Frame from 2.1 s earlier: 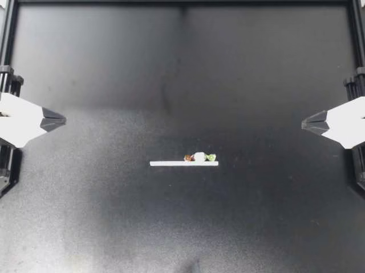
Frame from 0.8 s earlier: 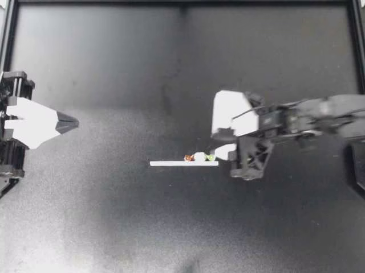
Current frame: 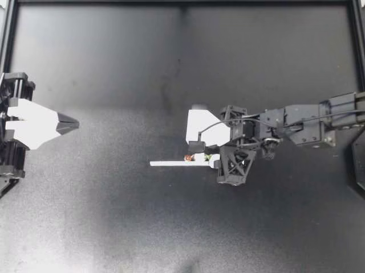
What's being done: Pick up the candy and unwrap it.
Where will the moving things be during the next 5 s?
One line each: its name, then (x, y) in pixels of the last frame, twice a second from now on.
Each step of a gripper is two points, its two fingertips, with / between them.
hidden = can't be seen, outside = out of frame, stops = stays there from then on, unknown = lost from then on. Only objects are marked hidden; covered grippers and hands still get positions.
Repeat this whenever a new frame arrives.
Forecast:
wrapped candy: (200, 157) (200, 157) (198, 154) (190, 139) (182, 137) (174, 134) (176, 138) stops
robot's left gripper: (69, 123)/(69, 125) (69, 123)/(69, 125) (82, 127)/(82, 131) (124, 118)/(123, 147) (149, 120)/(148, 149) (154, 126)/(154, 143) (153, 135)/(153, 135) (158, 133)/(158, 133) stops
robot's right gripper: (212, 165)/(214, 140) (215, 158)/(215, 152) (213, 153)/(213, 152) (204, 140)/(204, 139) (191, 136)/(191, 134) (189, 135)/(189, 134) (193, 137)/(193, 135) (191, 137)/(191, 136) (196, 139)/(196, 138) (189, 138)/(189, 136) (194, 152)/(194, 128)

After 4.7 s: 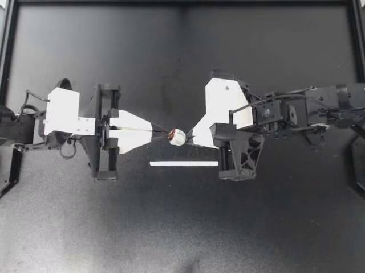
wrapped candy: (177, 137) (179, 139) (180, 143) (189, 138) (189, 139) (188, 142) (183, 143) (182, 140) (184, 139) (184, 139) (177, 141)
robot's left gripper: (158, 132)/(158, 132) (154, 134)/(154, 134) (155, 140)/(155, 140) (162, 138)/(162, 138) (163, 138)/(163, 138) (163, 138)/(163, 138) (163, 138)/(163, 138) (160, 137)/(160, 137) stops
robot's right gripper: (190, 139)/(190, 137) (197, 154)/(198, 124) (202, 117)/(205, 92) (187, 135)/(185, 112) (194, 132)/(188, 109) (191, 138)/(186, 117) (186, 136)/(185, 132) (197, 115)/(197, 115) (195, 135)/(188, 106) (190, 143)/(181, 119) (188, 139)/(186, 135)

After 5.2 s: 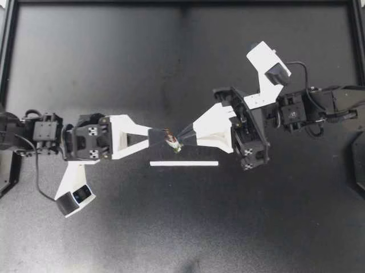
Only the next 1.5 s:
wrapped candy: (173, 142) (176, 140) (182, 144) (181, 145)
robot's left gripper: (159, 136)/(159, 136) (151, 135)/(151, 135) (156, 139)/(156, 139) (158, 139)/(158, 139)
robot's right gripper: (186, 137)/(186, 136) (201, 127)/(198, 121) (203, 139)/(181, 120) (199, 141)/(178, 124)

